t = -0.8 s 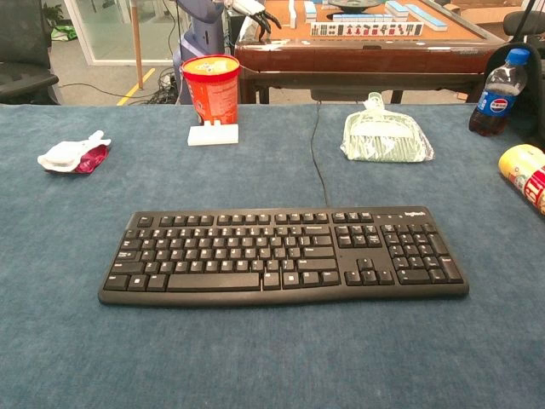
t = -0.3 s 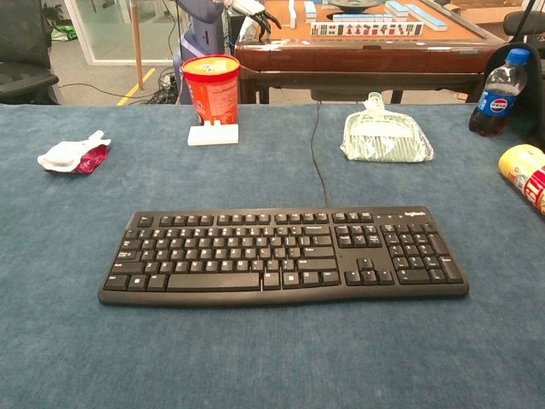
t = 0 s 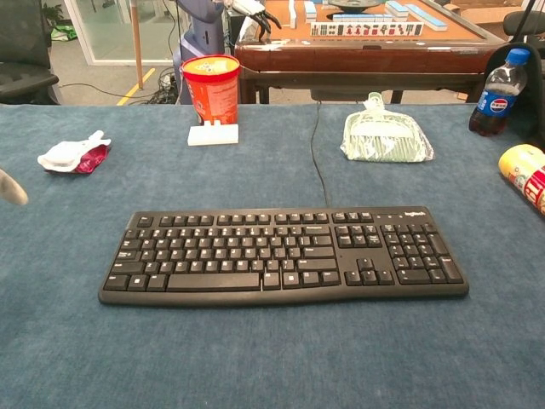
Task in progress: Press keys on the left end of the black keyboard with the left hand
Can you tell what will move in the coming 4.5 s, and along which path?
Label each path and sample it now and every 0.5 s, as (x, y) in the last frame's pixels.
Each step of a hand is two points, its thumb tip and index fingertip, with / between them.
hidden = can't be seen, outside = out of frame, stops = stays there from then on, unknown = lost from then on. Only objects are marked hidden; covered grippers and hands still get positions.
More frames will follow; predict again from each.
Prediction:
left robot hand: (0, 228)/(24, 200) (47, 233)/(104, 208) (84, 250)/(134, 228) (116, 264)/(159, 244) (126, 266)/(164, 247) (127, 271)/(166, 252) (127, 274)/(166, 255) (118, 263)/(160, 240) (62, 217)/(96, 186) (0, 175)/(14, 141)

